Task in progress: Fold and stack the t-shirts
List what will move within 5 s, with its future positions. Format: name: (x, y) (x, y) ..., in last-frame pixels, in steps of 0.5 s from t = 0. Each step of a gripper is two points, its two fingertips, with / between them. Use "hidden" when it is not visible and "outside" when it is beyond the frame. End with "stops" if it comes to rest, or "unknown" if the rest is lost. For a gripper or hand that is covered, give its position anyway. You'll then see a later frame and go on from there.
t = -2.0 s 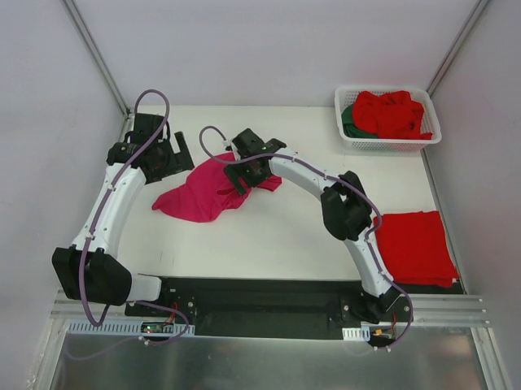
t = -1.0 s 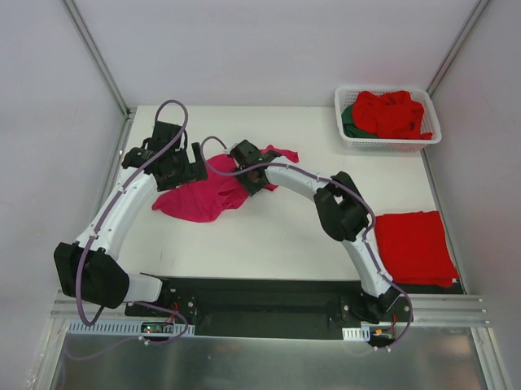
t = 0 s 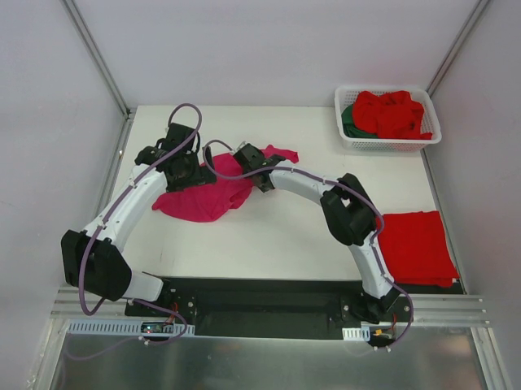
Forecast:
pink t-shirt: (218, 186) (218, 186) (218, 186) (221, 187) (237, 191) (253, 196) (266, 184) (266, 175) (259, 160) (265, 142) (291, 153)
left gripper: (216, 182)/(183, 189) (216, 182)/(183, 189) (216, 182)/(183, 189) (216, 182)/(183, 189) (217, 182)/(184, 190) (218, 183)/(184, 190) (226, 176)/(192, 184) (238, 155)/(207, 164) (236, 154)/(208, 164) (238, 160)/(215, 172) (250, 145)/(237, 163)
right gripper: (264, 193)/(271, 188) (260, 195)/(274, 188) (262, 196)/(273, 189) (270, 194)/(274, 192) (282, 193)/(286, 190) (293, 192)/(297, 189) (305, 142)/(309, 141) (291, 115)/(295, 115) (269, 76)/(273, 77) (276, 35)/(280, 35) (295, 23)/(300, 24)

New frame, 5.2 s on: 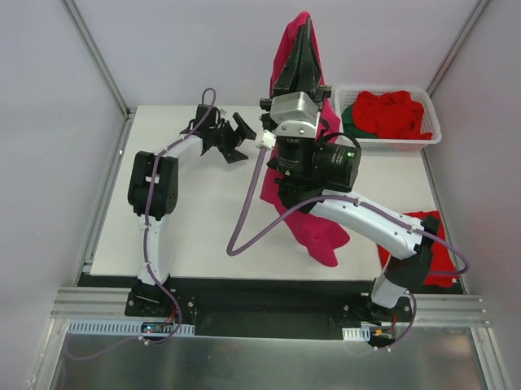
pink t-shirt: (303, 158) (266, 153) (229, 148) (304, 190) (317, 197) (317, 197) (317, 197) (317, 197) (317, 197) (263, 180) (238, 174)
left gripper: (256, 137)/(247, 158) (240, 136)/(231, 157) (225, 134)/(214, 155) (237, 138)/(226, 157) (266, 151)/(255, 168) (263, 165)/(244, 177) (255, 179)/(229, 186) (267, 180)/(243, 188) (264, 182)/(254, 186) (238, 143)/(215, 151) (230, 143)/(198, 151)
right gripper: (304, 18)/(309, 18) (279, 39)/(283, 39) (253, 60)/(257, 60) (328, 86)/(358, 94) (316, 92)/(353, 102) (318, 118)/(350, 125) (327, 149)/(353, 157) (319, 156)/(341, 170) (309, 158)/(331, 170) (298, 177)/(320, 184) (259, 190)/(280, 191)

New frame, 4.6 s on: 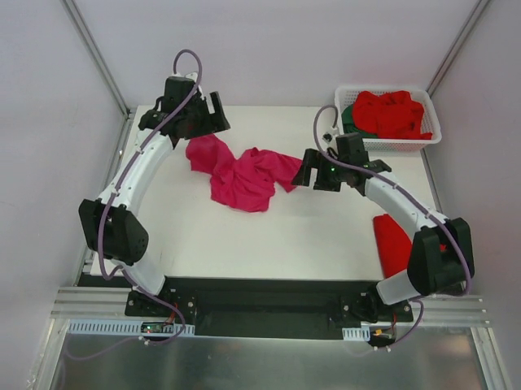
pink t-shirt: (242, 174) (236, 175) (236, 175) (236, 174) (236, 174) (236, 173) (236, 173) (236, 174) (240, 173) (251, 177) (265, 193)
left gripper: (230, 128)/(199, 137) (230, 149)/(198, 156) (230, 149)/(198, 156) (227, 149)/(197, 157) (218, 148)/(193, 160) (212, 147)/(190, 163) (212, 148)/(190, 163) (212, 148)/(190, 163) (213, 150)/(191, 164) stops
right gripper: (294, 184)/(316, 189) (245, 193)/(267, 192) (246, 195)/(267, 191) (247, 194)/(267, 190) (248, 187)/(266, 185) (249, 183)/(266, 183) (253, 186)/(269, 185) (256, 190)/(266, 189) (265, 183)/(270, 183) (283, 181)/(288, 181) (300, 187)/(316, 183)

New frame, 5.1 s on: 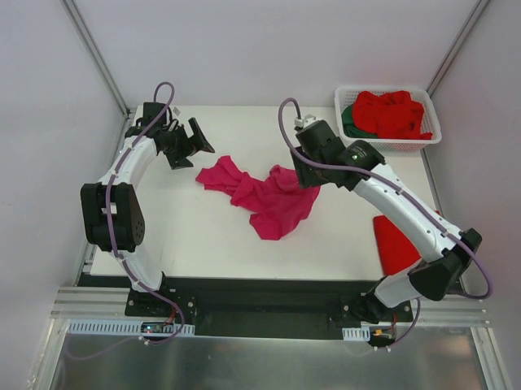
pink t-shirt: (267, 196) (271, 200) (271, 200) (271, 200) (271, 200) (276, 190) (284, 173) stops
left gripper: (215, 152)/(193, 167) (215, 152)/(194, 167) (217, 153)/(196, 167) (220, 154)/(198, 168) (219, 155)/(197, 168) (219, 155)/(197, 168) (219, 155)/(197, 168) (222, 154)/(199, 167) (229, 160)/(202, 169) (230, 160)/(203, 167) (231, 160)/(204, 165)
right gripper: (302, 188)/(320, 184) (273, 175)/(297, 171) (296, 175)/(317, 172) (302, 185)/(327, 183) (309, 185)/(320, 183) (305, 163)/(321, 161) (294, 125)/(329, 121) (291, 178)/(322, 176) (299, 176)/(328, 178) (291, 187)/(320, 186) (285, 198)/(310, 196)

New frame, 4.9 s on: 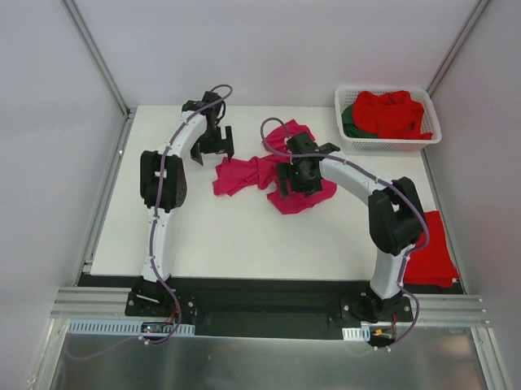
left gripper: (230, 160)/(203, 165) (236, 161)/(209, 163) (240, 166)/(215, 164) (233, 165)/(222, 164) (229, 165)/(225, 164) (222, 150)/(218, 150) (218, 144)/(214, 144) stops
right gripper: (283, 197)/(311, 195) (295, 202)/(308, 200) (289, 206)/(313, 201) (289, 207)/(312, 202) (289, 208)/(312, 202) (287, 214)/(311, 207) (297, 211)/(306, 208) (290, 210)/(310, 202) (281, 212)/(305, 202) (275, 214)/(296, 205) (280, 213)/(289, 209)

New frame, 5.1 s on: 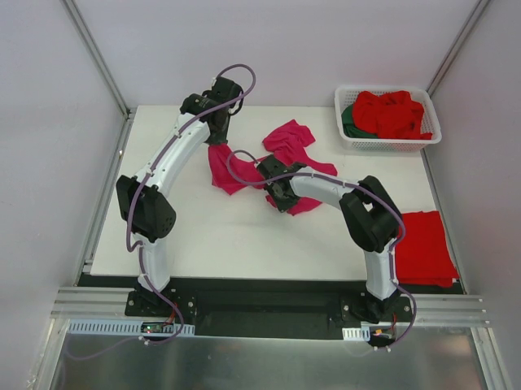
pink t-shirt: (278, 168) (268, 167) (260, 161) (252, 151) (261, 142) (268, 127) (265, 124) (258, 130) (253, 101) (250, 68) (273, 138)
left gripper: (218, 145)/(214, 145) (217, 145)/(213, 145) (202, 137)/(198, 137) (180, 122)/(176, 122) (172, 105)/(167, 105) (153, 80)/(149, 80) (132, 69)/(127, 69) (130, 60)/(124, 60) (138, 32)/(132, 32) (149, 6)/(143, 6) (198, 84)/(192, 84)
right gripper: (282, 212)/(287, 210) (296, 181)/(301, 179) (304, 177)/(309, 175) (326, 145)/(331, 144) (362, 92)/(367, 92) (389, 59)/(395, 59) (416, 47)/(423, 47) (399, 47)/(405, 47) (378, 36)/(384, 36) (359, 27)/(365, 27) (350, 92)/(355, 91)

